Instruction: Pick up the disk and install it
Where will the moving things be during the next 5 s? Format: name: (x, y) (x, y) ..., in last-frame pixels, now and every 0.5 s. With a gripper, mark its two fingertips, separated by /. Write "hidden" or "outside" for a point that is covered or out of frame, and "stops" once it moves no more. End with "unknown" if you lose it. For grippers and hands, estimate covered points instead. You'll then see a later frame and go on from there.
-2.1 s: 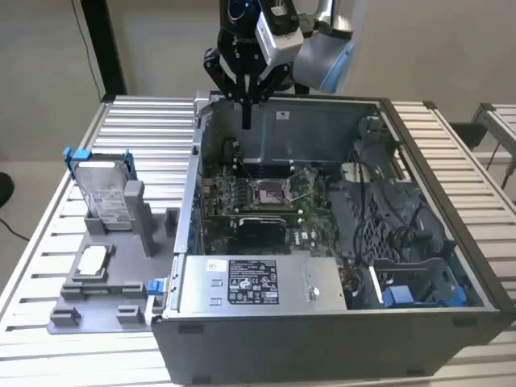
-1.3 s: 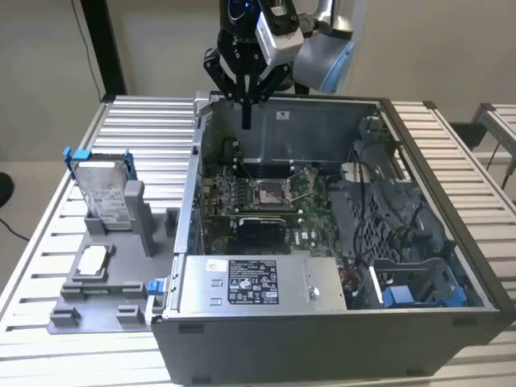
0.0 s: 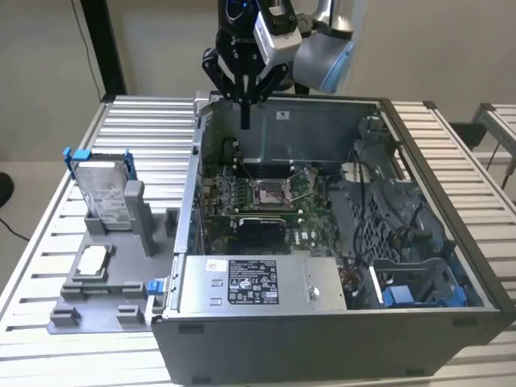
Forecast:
black two-finger gripper: (243, 128)/(248, 128) (239, 128)/(243, 128) (233, 128)/(238, 128) (227, 128)/(231, 128) (218, 127)/(223, 127) (210, 125)/(214, 125) (202, 124)/(206, 124) (194, 122)/(199, 122) (186, 121)/(190, 121) (177, 120)/(181, 120) (169, 120)/(174, 120)

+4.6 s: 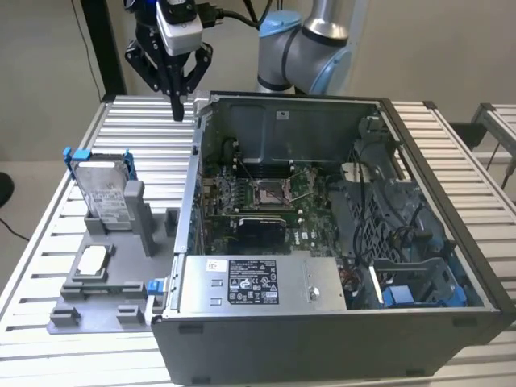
black two-finger gripper: (177, 120)/(181, 120) (168, 120)/(172, 120) (159, 120)/(163, 120) (151, 121)/(155, 121) (142, 121)/(146, 121) (134, 121)/(138, 121) (126, 121)/(131, 121) (117, 121)/(122, 121) (108, 122)/(113, 122) (98, 122)/(103, 122) (89, 122)/(94, 122)

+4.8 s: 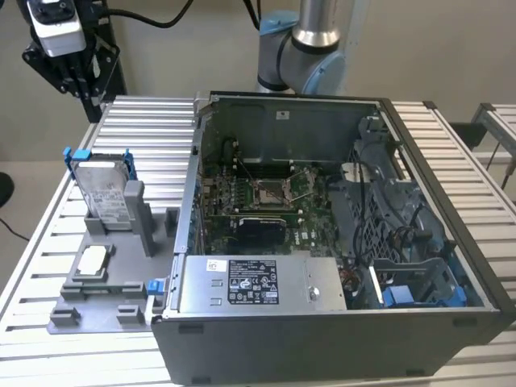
black two-finger gripper: (92, 122)/(97, 122) (84, 122)/(89, 122) (77, 122)/(82, 122) (69, 122)/(74, 122) (64, 123)/(69, 123) stops

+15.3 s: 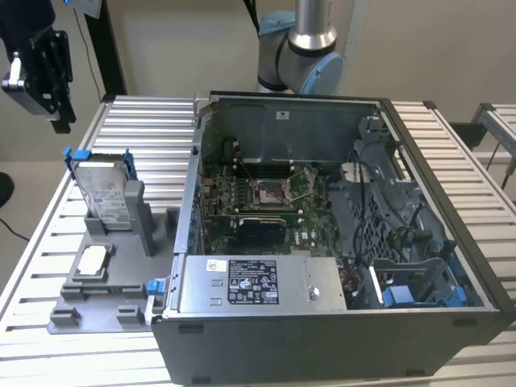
black two-finger gripper: (62, 132)/(69, 121) (61, 135)/(70, 120) (60, 137)/(71, 118) (60, 140)/(72, 118) (62, 145)/(74, 122) (64, 150)/(75, 127) (66, 154)/(77, 131) (67, 158)/(79, 135) (69, 161)/(80, 139) (71, 165)/(82, 142) (72, 168)/(83, 146)

